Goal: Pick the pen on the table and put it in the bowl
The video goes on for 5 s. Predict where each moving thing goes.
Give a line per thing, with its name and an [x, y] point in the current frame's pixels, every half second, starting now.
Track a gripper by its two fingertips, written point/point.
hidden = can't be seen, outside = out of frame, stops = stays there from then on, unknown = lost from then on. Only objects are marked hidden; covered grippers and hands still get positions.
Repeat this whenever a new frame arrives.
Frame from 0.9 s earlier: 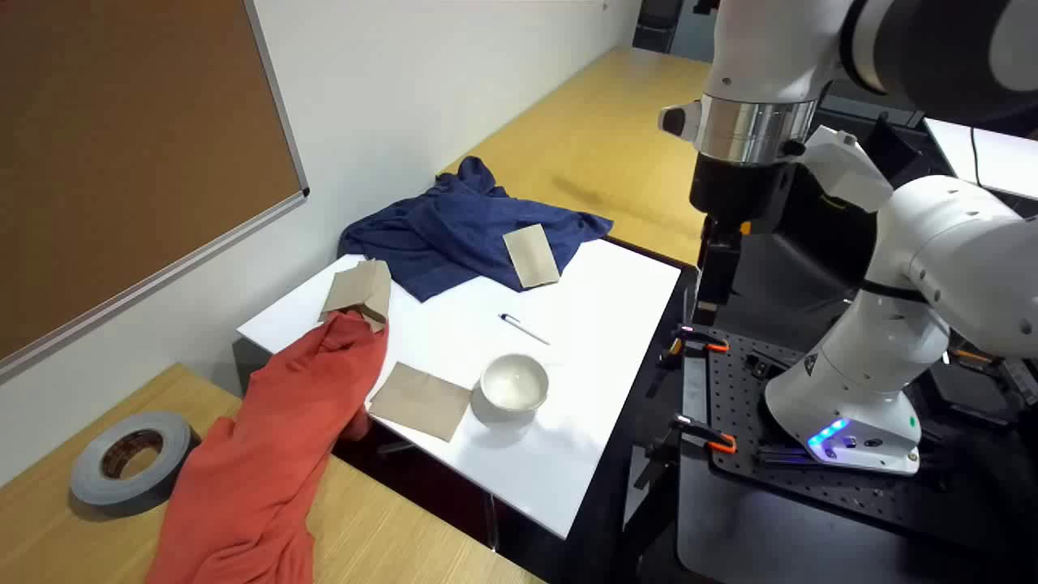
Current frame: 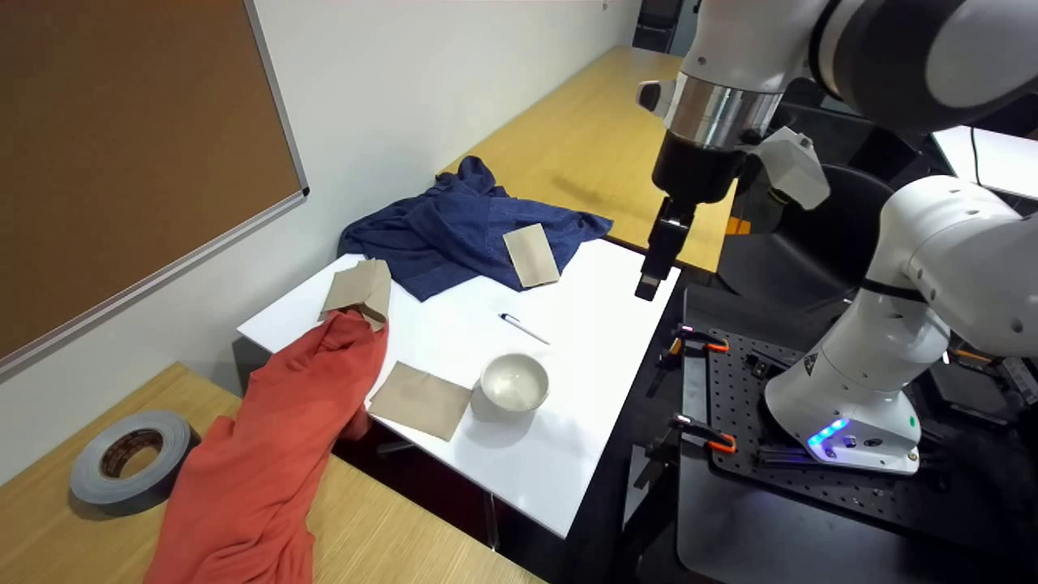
gripper: [654, 259]/[643, 295] [597, 234]/[574, 262] [575, 240]/[551, 265] [568, 248]/[543, 274] [555, 257]/[530, 280] [545, 276]/[521, 300] [537, 292]/[513, 315] [532, 302]/[508, 324] [534, 307]/[510, 329] [534, 313]/[514, 330] [524, 320]/[518, 326]

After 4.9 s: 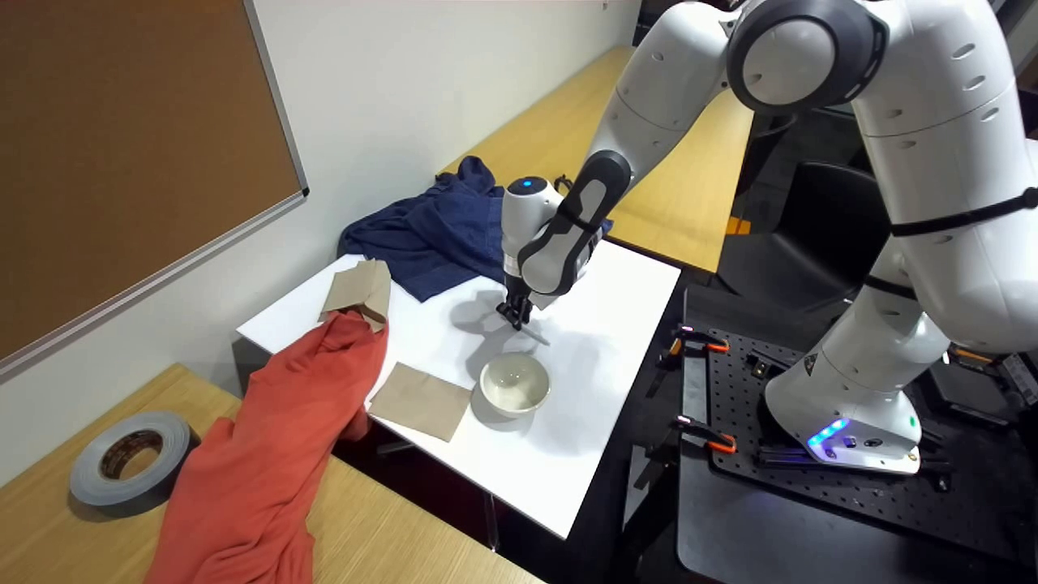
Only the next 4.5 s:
white pen with blue cap: [524, 329] [522, 323] [524, 317] [525, 323] [514, 346] [507, 363] [505, 374] [503, 384] stops
gripper: [525, 319]/[517, 327] [519, 317]/[515, 320] [517, 311]/[513, 315] [521, 315]/[518, 321] [501, 341]/[500, 348] [498, 359]/[499, 366] [495, 364]/[497, 371] [493, 368]/[497, 379] [487, 352]/[498, 384] [477, 327]/[490, 367]

